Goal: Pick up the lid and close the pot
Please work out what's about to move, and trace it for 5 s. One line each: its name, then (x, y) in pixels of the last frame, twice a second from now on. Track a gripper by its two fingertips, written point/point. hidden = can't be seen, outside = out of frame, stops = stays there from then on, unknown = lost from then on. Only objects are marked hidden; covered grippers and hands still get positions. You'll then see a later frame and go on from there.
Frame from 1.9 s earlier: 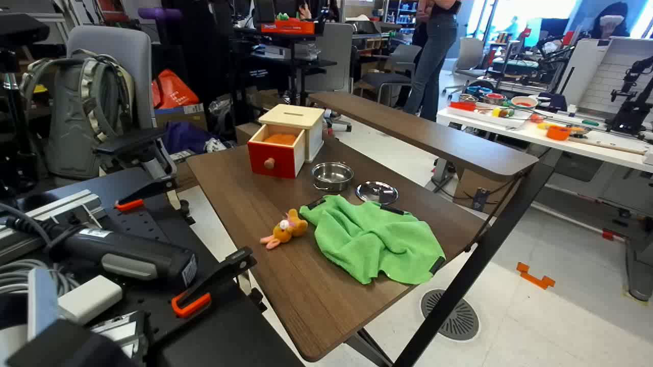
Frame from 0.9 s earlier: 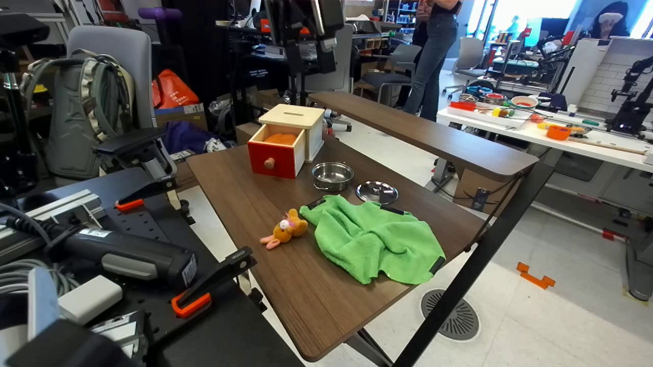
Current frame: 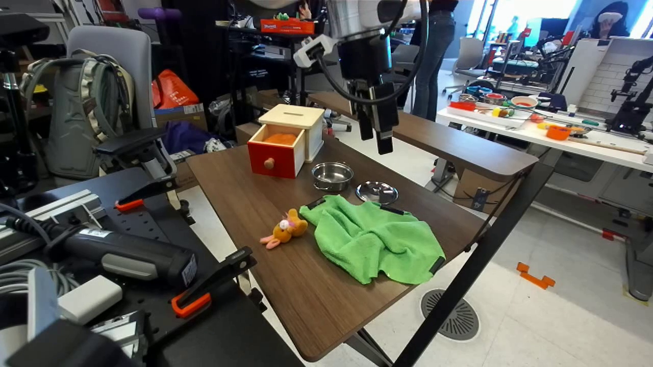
gripper: (386, 152)/(369, 139) (385, 165)/(376, 147) (385, 179)/(382, 159) (382, 190)/(379, 169) (378, 196)/(375, 174) (379, 200)/(377, 187) (381, 192)/(381, 191) (384, 192)/(383, 191) (392, 175)/(391, 172) (387, 184)/(382, 169) (383, 196)/(376, 174)

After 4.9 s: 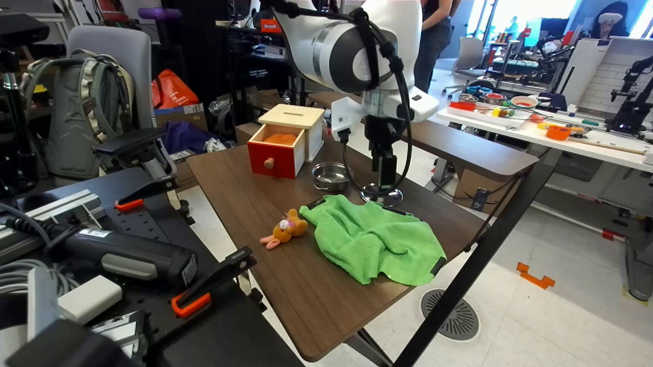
silver pot lid: (382, 195) (382, 195) (382, 192) (382, 190) (382, 189) (382, 188) (383, 188) (383, 188) (383, 182) (380, 165) (365, 157)
gripper: (383, 194)/(377, 172) (378, 206)/(373, 186) (377, 201)/(375, 195) (384, 199)/(380, 184) (390, 195)/(383, 173) (386, 202)/(379, 181) (385, 196)/(382, 185) (384, 194)/(382, 189) (381, 189)/(380, 184) (384, 163)/(382, 159) (367, 156)/(365, 152)

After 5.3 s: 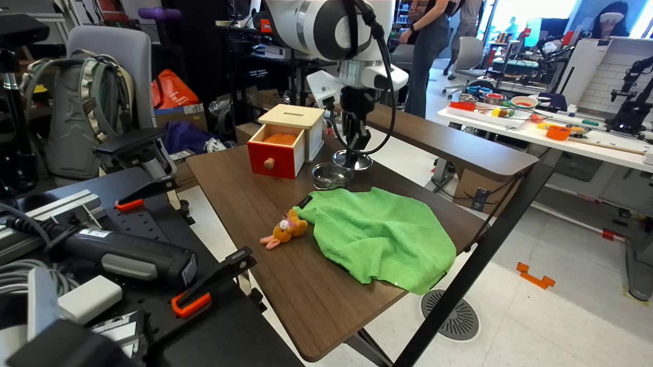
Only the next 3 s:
silver pot lid: (352, 160) (339, 166) (332, 168) (334, 172) stops
gripper: (354, 160)/(352, 156) (337, 167)/(334, 163) (332, 168)/(330, 164) (338, 172)/(335, 168) (337, 174)/(335, 170) (337, 180)/(329, 165) (344, 167)/(333, 149)

